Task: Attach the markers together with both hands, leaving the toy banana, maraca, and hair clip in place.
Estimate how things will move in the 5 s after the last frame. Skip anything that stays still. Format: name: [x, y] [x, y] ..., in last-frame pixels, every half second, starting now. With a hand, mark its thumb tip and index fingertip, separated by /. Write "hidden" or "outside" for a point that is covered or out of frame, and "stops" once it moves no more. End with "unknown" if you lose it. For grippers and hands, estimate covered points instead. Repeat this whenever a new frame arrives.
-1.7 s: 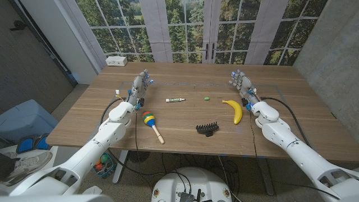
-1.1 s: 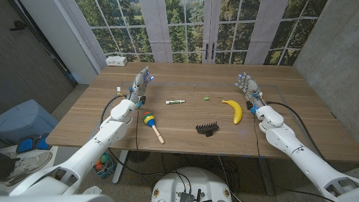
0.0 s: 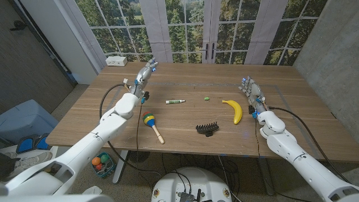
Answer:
left robot hand: [157, 63]/[154, 58] [162, 63]/[158, 56] [167, 64]/[162, 56] [172, 67]/[166, 56] [177, 70]/[169, 57] [178, 74]/[173, 62] [179, 76]/[176, 67] [177, 79]/[176, 70] [176, 81]/[175, 73] [175, 84]/[175, 76] [175, 87]/[175, 79]
right robot hand: [243, 79]/[248, 77] [245, 80]/[250, 78] [246, 81]/[251, 78] [247, 81]/[252, 78] [247, 81]/[252, 79] [248, 82]/[254, 80] [250, 83]/[255, 80] stops

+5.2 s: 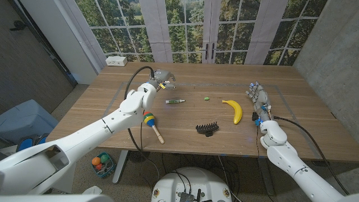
left robot hand: [175, 88]/[174, 80] [175, 91]/[175, 84] [174, 94]/[175, 87] [174, 96]/[175, 90] [174, 98]/[174, 93] [174, 101]/[174, 95] stops

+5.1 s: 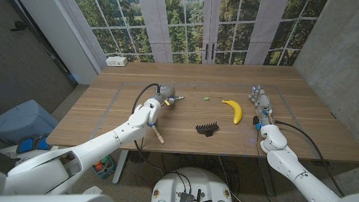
white and green marker: [174, 99] [174, 99] [174, 97] [173, 93] [171, 89] [169, 85] [166, 83] [165, 81] [164, 80] [163, 79] [162, 77]
left robot hand: [173, 101]/[174, 97] [172, 101]/[174, 97] [171, 99]/[173, 95] [170, 95]/[171, 90] [168, 92]/[168, 87] [167, 89]/[165, 84] [165, 86]/[163, 82] [162, 84]/[162, 80] [161, 83]/[161, 79] stops
right robot hand: [254, 88]/[259, 86] [254, 88]/[260, 85] [255, 87]/[259, 85] [254, 88]/[255, 85] [251, 90]/[251, 84] [249, 92]/[247, 84] [244, 90]/[241, 83] [236, 89]/[235, 83] [230, 90]/[230, 84] [224, 91]/[225, 84] [219, 92]/[220, 85]

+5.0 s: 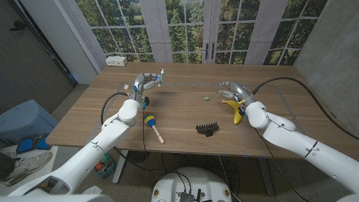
right robot hand: [219, 92]/[220, 85] [215, 93]/[216, 86] [211, 95]/[212, 86] [209, 97]/[210, 89] [208, 98]/[209, 91] [207, 99]/[208, 93] [206, 100]/[207, 95] [206, 100]/[207, 97] [206, 99]/[207, 97] [207, 98]/[208, 96] [208, 97]/[208, 94]

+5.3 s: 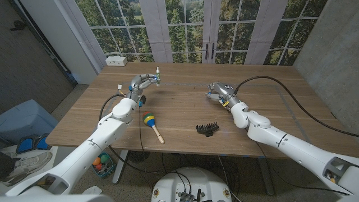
white and green marker: [158, 76] [159, 76] [161, 76] [163, 76] [165, 75] [167, 75] [168, 76] [169, 76] [170, 76] stops
green marker cap: [208, 94] [207, 91] [206, 87] [204, 85] [202, 83] [199, 80] [196, 77] [193, 74] [188, 74] [185, 73] [183, 72]
left robot hand: [156, 80]/[156, 76] [158, 80]/[158, 76] [159, 79]/[159, 76] [161, 79]/[161, 75] [164, 79]/[163, 74] [166, 79]/[165, 74] [167, 79]/[166, 74] [168, 79]/[167, 74] [169, 79]/[168, 74] stops
right robot hand: [208, 96]/[209, 93] [207, 92]/[208, 89] [207, 89]/[207, 86] [205, 86]/[206, 83] [203, 84]/[204, 81] [201, 81]/[202, 78] [198, 78]/[199, 75] [195, 75]/[195, 72] [190, 74]/[191, 70] [187, 73]/[187, 70] [185, 72]/[184, 69]

